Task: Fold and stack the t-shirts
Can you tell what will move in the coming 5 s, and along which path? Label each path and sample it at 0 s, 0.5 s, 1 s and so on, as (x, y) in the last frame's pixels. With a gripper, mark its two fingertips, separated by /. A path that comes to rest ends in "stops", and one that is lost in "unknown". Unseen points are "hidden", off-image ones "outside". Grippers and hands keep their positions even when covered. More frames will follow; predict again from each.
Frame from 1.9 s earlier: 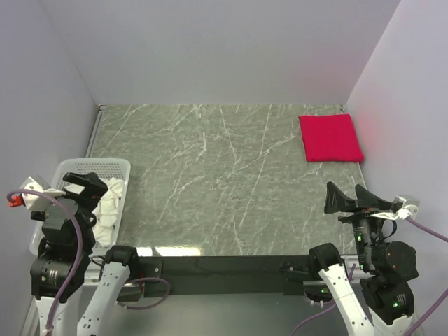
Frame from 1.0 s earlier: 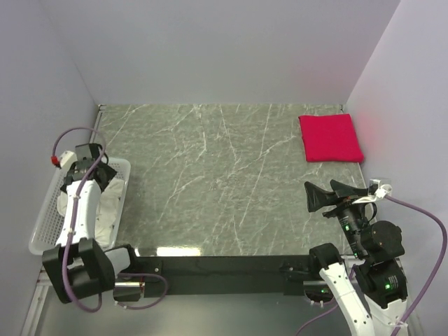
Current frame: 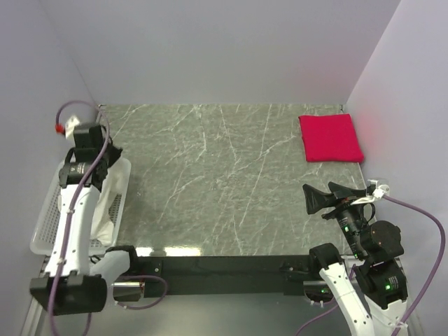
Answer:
white t-shirt with robot print: (94, 200) (187, 121) (218, 162) (231, 183) (228, 183) (228, 183) (228, 183) (226, 180) stops
robot's left gripper: (116, 150)/(116, 150) (220, 60)/(220, 60) (225, 121)/(225, 121) (180, 153)/(202, 149) (248, 202)/(265, 210) (254, 209)/(267, 216) (255, 218)/(256, 218) (239, 183)/(239, 183) (228, 199)/(228, 199) (237, 202)/(237, 202) (234, 201)/(246, 202)
robot's right gripper: (305, 182)/(327, 181) (305, 182)/(327, 180) (303, 181)/(324, 180) (274, 188)/(291, 190) (280, 191)/(296, 197) (291, 191)/(303, 201) (290, 191)/(302, 200) (280, 194)/(292, 201) (256, 188)/(268, 192) (246, 191)/(256, 195) (246, 190)/(247, 191)

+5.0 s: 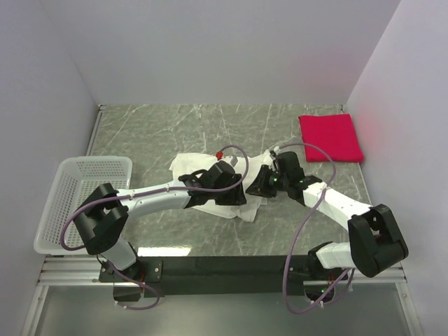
white t-shirt with robot print: (224, 183) (225, 183) (225, 182) (224, 179) (224, 179) (223, 180) (220, 173) (233, 124) (228, 161) (225, 182) (225, 182)
robot's left gripper: (234, 202)/(246, 202) (238, 200)/(238, 200) (207, 164)/(207, 164) (178, 143)/(178, 143) (172, 149)/(172, 149) (169, 150)/(169, 150) (162, 142)/(162, 142) (134, 67)/(134, 67) (147, 162)/(147, 162) (156, 194)/(156, 194) (154, 191)/(154, 191)
robot's right gripper: (246, 191)/(248, 192) (247, 186)/(248, 187) (266, 175)/(278, 179) (269, 178)/(284, 181) (280, 169)/(290, 176) (277, 173)/(284, 179) (286, 166)/(286, 166) (322, 70)/(322, 70) (298, 178)/(298, 178) (293, 192)/(301, 199) (290, 200)/(300, 205)

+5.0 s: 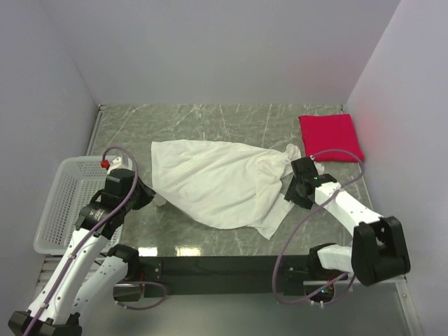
white t-shirt with robot print: (225, 182) (225, 182) (225, 182) (221, 151) (224, 132) (244, 197) (236, 200) (226, 191) (224, 186) (221, 182) (219, 182)
robot's left gripper: (154, 191)/(154, 191) (152, 191)/(152, 191) (152, 191)/(152, 191) (138, 126)/(138, 126) (83, 83)/(83, 83) (75, 102)/(75, 102) (156, 133)/(156, 133) (153, 138)/(153, 138) (151, 130)/(151, 130) (149, 113)/(149, 113) (148, 127)/(148, 127)
robot's right gripper: (289, 200)/(300, 205) (287, 199)/(296, 202) (289, 200)/(290, 200) (314, 123)/(314, 123) (403, 94)/(403, 94) outside (331, 103)/(331, 103) (301, 115)/(301, 115) (301, 108)/(301, 108) (301, 116)/(301, 116) (298, 127)/(298, 127)

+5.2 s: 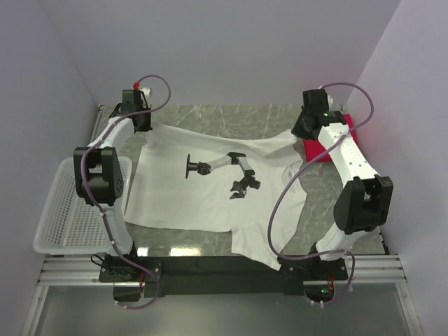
white t-shirt with robot print: (219, 184) (218, 190) stops
robot's left gripper: (147, 127)/(147, 127) (145, 130)/(145, 130) (144, 142)/(146, 143) (135, 138)/(152, 134) (146, 138)/(158, 134) (153, 146)/(162, 142) (153, 146)/(161, 142) (151, 146)/(163, 140) (144, 143)/(158, 135) (141, 148)/(149, 143) (144, 153)/(150, 150)
robot's right gripper: (297, 135)/(297, 135) (295, 158)/(295, 158) (288, 178)/(290, 179) (289, 145)/(296, 150) (290, 142)/(296, 146) (286, 143)/(290, 146) (293, 146)/(293, 146) (301, 144)/(303, 146) (272, 137)/(281, 141) (260, 158)/(267, 162) (265, 161)/(272, 164)

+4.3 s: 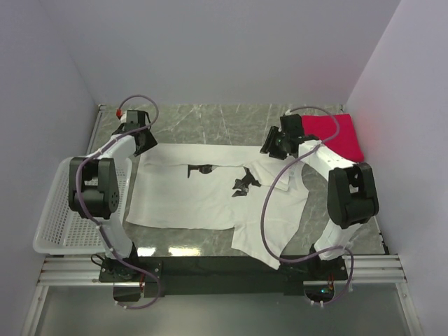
robot's left gripper: (142, 151)/(152, 145) (144, 150)/(150, 147) (146, 151)/(147, 151) (139, 145)/(142, 143) (134, 151)/(145, 144) (141, 159)/(148, 154) (143, 161)/(148, 157) (143, 161)/(149, 156) (148, 161)/(153, 157) (143, 162)/(150, 158) (142, 158)/(150, 152)
robot's right gripper: (261, 151)/(269, 154) (262, 160)/(269, 163) (267, 162)/(274, 165) (271, 163)/(277, 166) stops

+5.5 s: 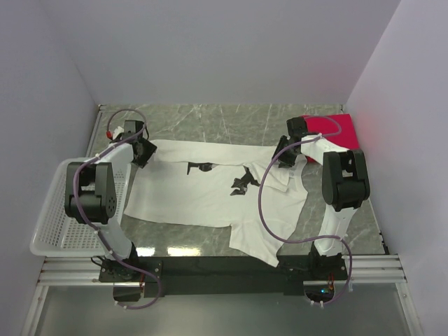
robot's left gripper: (147, 162)/(154, 152) (150, 161)/(153, 157) (145, 151)/(146, 150) (139, 161)/(147, 153) (140, 139)/(146, 134) (145, 145)/(149, 142) (147, 144)/(147, 144) (140, 137)/(144, 136) (138, 158)/(149, 147) (142, 157)/(148, 148) (143, 162)/(148, 154)

